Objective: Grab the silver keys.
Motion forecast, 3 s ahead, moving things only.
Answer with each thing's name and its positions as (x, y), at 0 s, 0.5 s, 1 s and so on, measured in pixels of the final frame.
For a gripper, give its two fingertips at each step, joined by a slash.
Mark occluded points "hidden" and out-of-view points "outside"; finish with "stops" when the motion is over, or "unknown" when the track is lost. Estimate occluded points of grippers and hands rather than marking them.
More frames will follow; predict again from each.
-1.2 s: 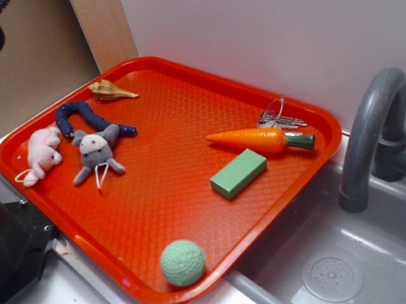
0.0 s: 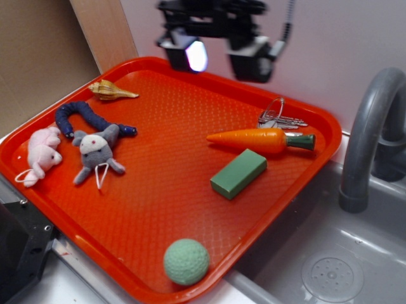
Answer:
black robot gripper: (192, 70)/(247, 80) (216, 83)/(273, 89) (240, 97)/(299, 98) (252, 110)/(308, 112) (260, 120)/(300, 124) (263, 118)/(280, 121) (235, 97)/(252, 103)

